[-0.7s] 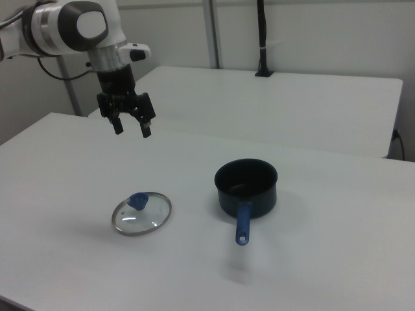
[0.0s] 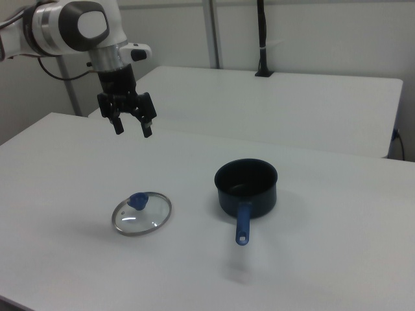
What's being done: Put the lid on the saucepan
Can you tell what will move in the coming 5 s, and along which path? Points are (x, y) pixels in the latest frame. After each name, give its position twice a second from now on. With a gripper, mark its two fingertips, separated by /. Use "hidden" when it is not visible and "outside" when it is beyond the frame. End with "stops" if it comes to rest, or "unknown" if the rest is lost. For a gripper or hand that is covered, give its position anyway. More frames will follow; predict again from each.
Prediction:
glass lid with blue knob: (141, 213) (141, 213) (141, 213) (141, 213) (142, 213) (142, 213) (143, 213) (157, 193) (174, 170) (194, 155) (220, 159)
gripper: (148, 136)/(123, 134) (147, 147)/(119, 146) (140, 170)/(112, 170) (143, 188)/(115, 189) (149, 194)/(119, 197) (155, 198)/(128, 200) (153, 203)/(130, 204) (151, 202)/(132, 204) (170, 170)/(151, 171) (202, 143)/(183, 144) (239, 155)/(219, 155)

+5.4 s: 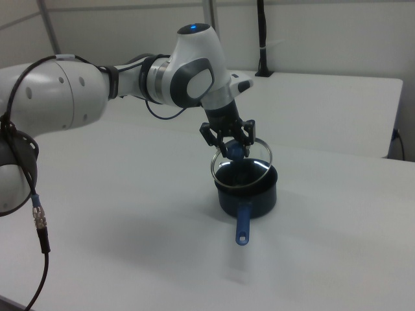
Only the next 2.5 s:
glass lid with blue knob: (241, 162) (241, 166) (242, 170) stops
gripper: (247, 155)/(228, 156) (247, 160)/(228, 161) (251, 161)/(223, 162) (246, 150)/(216, 150) (180, 127)/(153, 124) (149, 131)/(125, 126)

